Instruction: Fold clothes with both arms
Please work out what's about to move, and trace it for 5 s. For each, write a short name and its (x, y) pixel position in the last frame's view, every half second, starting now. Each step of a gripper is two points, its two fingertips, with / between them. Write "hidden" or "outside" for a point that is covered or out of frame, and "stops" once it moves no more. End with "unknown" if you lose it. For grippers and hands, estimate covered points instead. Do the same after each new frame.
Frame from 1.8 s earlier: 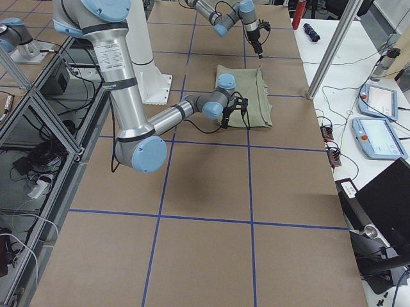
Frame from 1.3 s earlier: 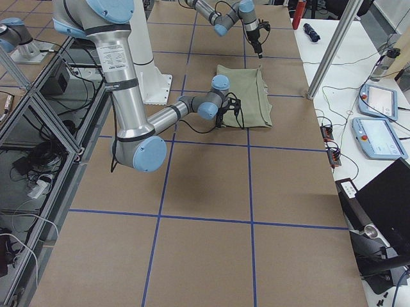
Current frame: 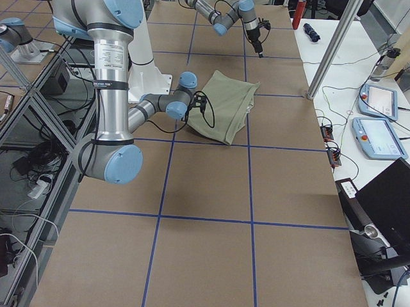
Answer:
olive green shirt: (224, 106) (213, 109) (203, 112) (194, 114) (194, 114) (199, 112) (207, 108) (216, 103) (223, 101) (228, 99) (232, 98)
robot's left gripper: (257, 54)/(261, 58) (257, 52)/(260, 57) (243, 57)/(246, 61) (212, 72)/(216, 77) (201, 77)/(206, 83) (202, 80)/(204, 82) (209, 79)/(209, 79) (232, 73)/(232, 73) (255, 73)/(255, 73) (270, 76)/(271, 76) (273, 74)/(275, 76)
robot's right gripper: (184, 119)/(184, 120) (153, 118)/(153, 119) (165, 104)/(164, 116) (195, 95)/(192, 110) (202, 94)/(199, 110) (203, 94)/(200, 109) (204, 95)/(200, 110) (205, 96)/(201, 111) stops

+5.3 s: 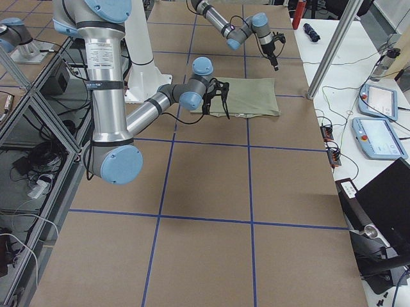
robot's left gripper: (273, 66)/(276, 71) (261, 53)/(263, 57) (253, 43)/(255, 45) (252, 42)/(253, 45) stops
robot's right gripper: (212, 98)/(208, 113) (225, 94)/(224, 107) (234, 100)/(234, 111) (233, 102)/(234, 112) (229, 104)/(230, 114) (228, 107)/(229, 116) (227, 108)/(228, 117) (227, 109)/(227, 118) (229, 111)/(229, 120) (229, 114)/(229, 123) (229, 118)/(228, 126)

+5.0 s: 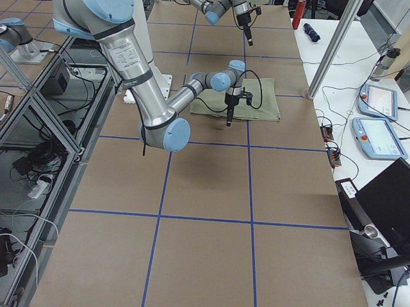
robot's left gripper: (250, 44)/(251, 47) (250, 45)/(251, 47) (250, 45)/(251, 47) (250, 45)/(251, 47) (250, 45)/(251, 47) (250, 45)/(251, 47) (248, 46)/(249, 48) (229, 58)/(232, 60) (205, 69)/(210, 73) (195, 74)/(200, 79) (196, 76)/(200, 80)
robot's right gripper: (229, 117)/(228, 126) (229, 112)/(228, 120) (222, 111)/(222, 120) (217, 113)/(217, 121) (210, 113)/(210, 120) (207, 113)/(207, 121) (204, 108)/(205, 117) (204, 98)/(203, 108) (200, 91)/(199, 102) stops

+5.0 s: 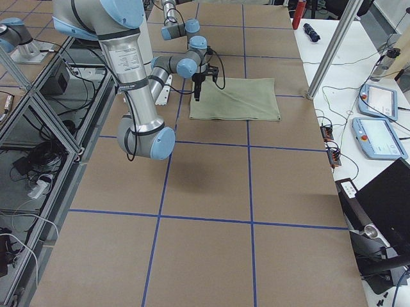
robot's right gripper: (199, 90)/(197, 101) (199, 92)/(197, 103) (199, 92)/(197, 103) (197, 91)/(195, 102) (192, 91)/(186, 100) (194, 97)/(185, 105) (197, 100)/(187, 108) (197, 102)/(187, 110) (196, 103)/(186, 111) (194, 104)/(189, 108) (194, 103)/(194, 103)

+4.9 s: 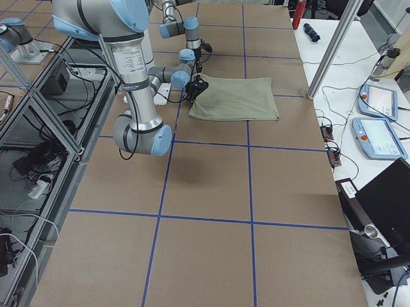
olive green shirt: (233, 98) (232, 98) (222, 96) (219, 95) (223, 96) (227, 97) (231, 97) (234, 97) stops
robot's left gripper: (198, 78)/(198, 79) (197, 76)/(198, 77) (188, 71)/(188, 71) (183, 66)/(183, 66) (202, 65)/(202, 66) (221, 71)/(222, 71) (240, 74)/(241, 74) (254, 67)/(260, 69) (255, 61)/(261, 64) (255, 47)/(258, 51) (255, 45)/(257, 49)
robot's right gripper: (194, 104)/(193, 104) (193, 99)/(193, 99) (183, 84)/(182, 84) (181, 81)/(180, 82) (199, 81)/(199, 82) (224, 88)/(223, 89) (245, 94)/(244, 95) (259, 100)/(252, 107) (261, 96)/(252, 107) (256, 95)/(249, 106) (254, 95)/(247, 105)

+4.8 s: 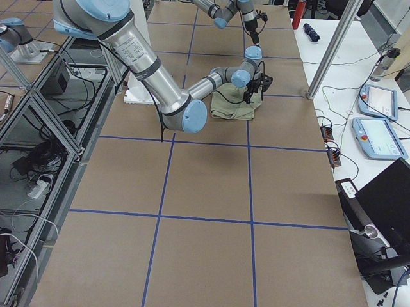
robot's left gripper: (255, 45)/(258, 49) (254, 45)/(257, 49) (254, 45)/(257, 49) (254, 45)/(257, 49) (254, 45)/(257, 49) (254, 43)/(257, 46) (254, 23)/(255, 28) outside/(247, 5) outside/(238, 2) outside/(236, 1) outside/(231, 1)
robot's right gripper: (255, 94)/(248, 104) (254, 99)/(247, 108) (252, 105)/(248, 109) (252, 110)/(252, 110) (257, 110)/(253, 114) (267, 109)/(260, 119) (268, 135)/(266, 148) (255, 173)/(258, 190) (240, 196)/(245, 216) (235, 191)/(240, 211) (232, 180)/(233, 201)

